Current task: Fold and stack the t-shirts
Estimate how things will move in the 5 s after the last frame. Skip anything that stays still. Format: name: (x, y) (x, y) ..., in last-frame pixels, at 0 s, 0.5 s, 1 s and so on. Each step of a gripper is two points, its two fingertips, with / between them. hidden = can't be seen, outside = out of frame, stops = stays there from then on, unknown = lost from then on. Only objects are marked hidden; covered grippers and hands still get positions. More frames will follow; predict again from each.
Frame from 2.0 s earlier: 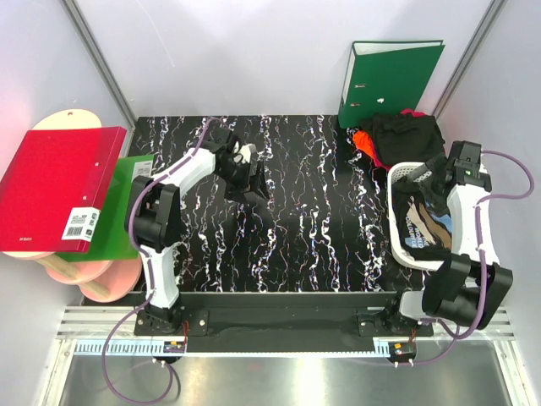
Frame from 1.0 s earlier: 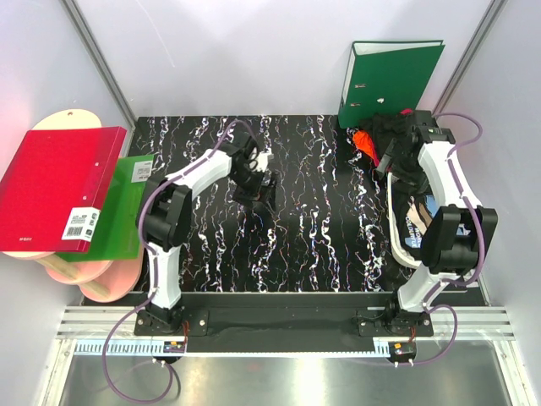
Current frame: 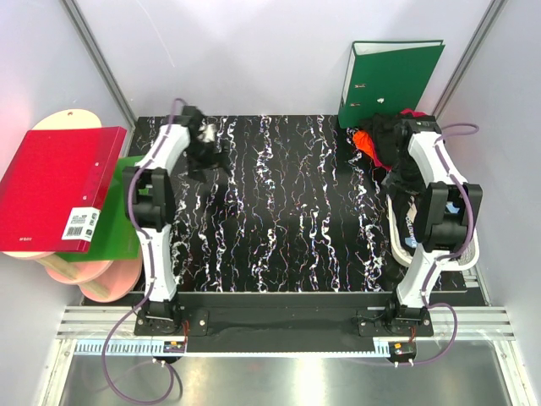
black t-shirt with print: (425, 218) (425, 218) (425, 218) (425, 218) (425, 217) (421, 205) (365, 184) (298, 166) (317, 179) (327, 186) (327, 186)
left gripper: (205, 182)/(231, 174) (214, 187)/(238, 178) (227, 191)/(252, 188) (242, 200)/(266, 201) (242, 200)/(266, 202) (237, 199)/(262, 202) (223, 181)/(246, 181) (209, 158)/(231, 156) (209, 159)/(232, 157) (219, 166)/(243, 165) (249, 180)/(272, 178)
right gripper: (383, 186)/(402, 198) (397, 200)/(413, 211) (408, 196)/(423, 204) (398, 202)/(411, 211) (408, 195)/(415, 200) (428, 168)/(433, 171) (371, 143)/(375, 145) (297, 129)/(303, 131) (325, 152)/(342, 154) (334, 159)/(359, 164) (333, 167)/(359, 171)

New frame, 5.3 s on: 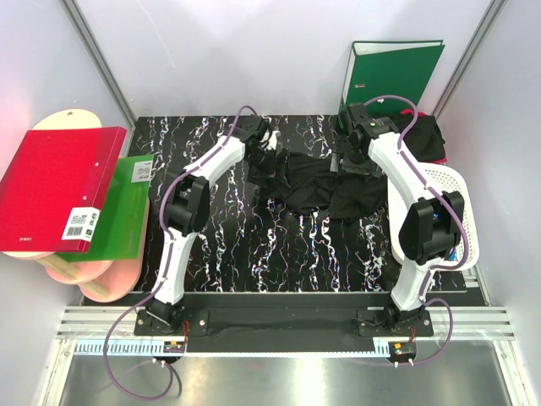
black t-shirt with print: (327, 186) (314, 183) (302, 180) (301, 176) (301, 171) (291, 152) (271, 148) (233, 172) (215, 195) (218, 199) (220, 200)
left gripper: (267, 189)/(288, 186) (250, 165)/(262, 163) (237, 144)/(242, 142) (231, 138)/(235, 136) (223, 132)/(228, 130) (197, 110)/(201, 108) (170, 96)/(174, 93) (144, 98)/(147, 95) (167, 133)/(171, 131) (179, 149)/(183, 147) (182, 157)/(186, 156)
right gripper: (333, 172)/(358, 175) (330, 187)/(356, 189) (325, 203)/(352, 203) (338, 180)/(354, 181) (351, 157)/(357, 158) (359, 128)/(363, 130) (358, 113)/(364, 116) (343, 128)/(357, 133) (308, 173)/(324, 175) (281, 151)/(298, 159) (262, 172)/(278, 181)

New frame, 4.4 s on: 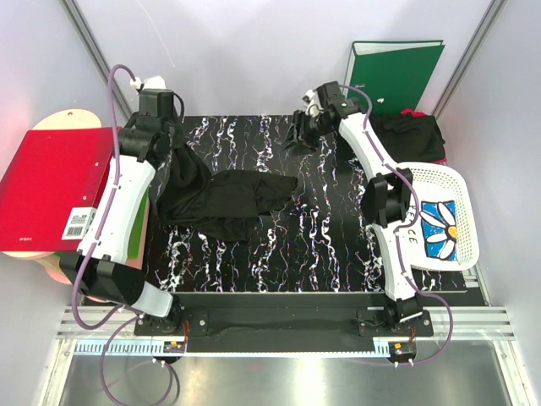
black t-shirt with print: (218, 199) (220, 200) (221, 200) (221, 200) (221, 200) (226, 196) (250, 174) (274, 152) (267, 190) (279, 207) (282, 182)
left gripper: (178, 147)/(183, 145) (182, 156)/(186, 154) (184, 161)/(188, 159) (185, 162)/(189, 160) (185, 163)/(190, 161) (183, 161)/(187, 159) (168, 145)/(172, 143) (153, 130)/(157, 126) (86, 138)/(90, 135) (122, 122)/(125, 120) (172, 100)/(175, 97)
right gripper: (284, 147)/(301, 155) (265, 168)/(281, 177) (253, 180)/(268, 189) (249, 180)/(263, 186) (248, 182)/(258, 185) (262, 177)/(266, 179) (317, 141)/(321, 144) (371, 106)/(375, 109) (436, 142)/(439, 146) (426, 140)/(429, 144) (395, 114)/(398, 118)

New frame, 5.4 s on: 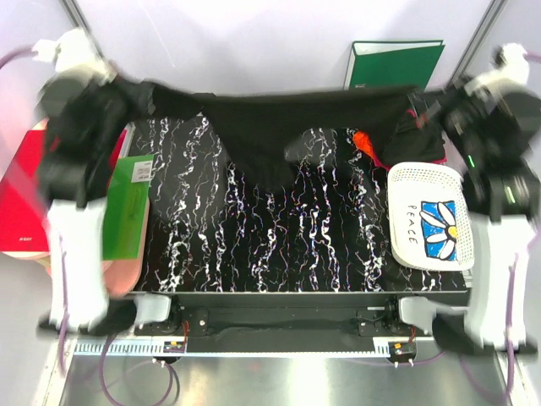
black t-shirt with print: (272, 124) (262, 212) (274, 227) (279, 226) (277, 206) (276, 215) (276, 224) (277, 227) stops
left gripper: (148, 92)/(151, 89) (83, 163)/(87, 161) (156, 139)/(160, 137) (196, 126)/(199, 124) (192, 129)/(195, 127) (186, 149)/(190, 147) (188, 190)/(192, 188) (191, 215)/(197, 211) (176, 208)/(201, 197) (184, 199)/(212, 191) (190, 193)/(216, 191)
right gripper: (412, 96)/(415, 101) (451, 174)/(454, 179) (401, 155)/(404, 158) (365, 138)/(369, 142) (349, 128)/(353, 131) (354, 137)/(358, 139) (352, 170)/(356, 171) (357, 193)/(361, 195) (361, 198)/(366, 199) stops

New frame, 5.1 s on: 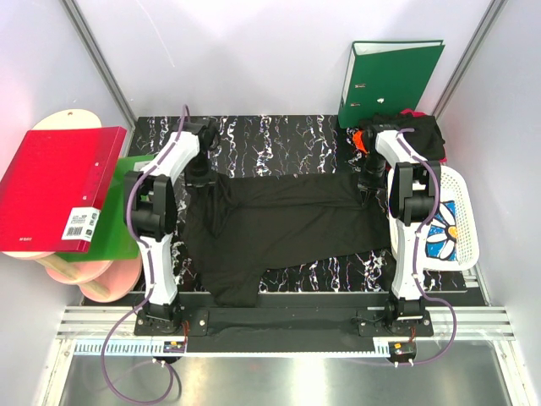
left gripper: (189, 193)/(215, 191) (199, 195)/(207, 195) (191, 196)/(196, 196) (188, 216)/(193, 216) (185, 223)/(190, 223) (188, 227)/(193, 227) (191, 232)/(203, 232) (190, 231)/(219, 232) (186, 211)/(217, 210) (207, 203)/(228, 202) (216, 205)/(222, 205)
right gripper: (362, 201)/(367, 202) (362, 202)/(367, 203) (361, 203)/(366, 204) (361, 204)/(366, 205) (361, 204)/(366, 205) (367, 197)/(374, 197) (365, 182)/(387, 183) (360, 180)/(388, 184) (356, 161)/(380, 170) (354, 173)/(373, 176) (355, 185)/(361, 186)

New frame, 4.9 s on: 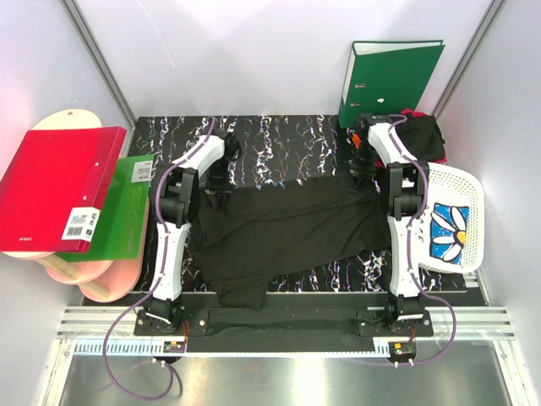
black t-shirt with print: (283, 233) (281, 220) (278, 215) (276, 211) (276, 211) (276, 211) (276, 210) (279, 207) (283, 200) stops
white perforated laundry basket: (440, 218) (440, 218) (440, 218) (440, 218) (440, 218) (440, 218) (440, 218) (440, 218) (440, 218) (443, 218) (454, 219)
white t-shirt with daisy print: (439, 228) (439, 228) (439, 228) (439, 228) (439, 228) (439, 228) (439, 228) (439, 228) (439, 228) (441, 228) (453, 229)
left gripper: (216, 207)/(222, 207) (215, 183)/(221, 183) (210, 169)/(225, 169) (204, 163)/(228, 162) (192, 220)/(219, 217) (193, 279)/(220, 273) (204, 291)/(229, 285) (219, 272)/(224, 271) (219, 228)/(225, 228) (220, 199)/(226, 198) (219, 204)/(225, 203)
right gripper: (355, 186)/(361, 187) (353, 173)/(358, 174) (349, 159)/(364, 163) (345, 149)/(370, 157) (346, 177)/(372, 184) (345, 226)/(374, 232) (344, 224)/(373, 231) (343, 218)/(371, 225) (344, 212)/(372, 219) (351, 208)/(377, 218) (363, 211)/(385, 228)

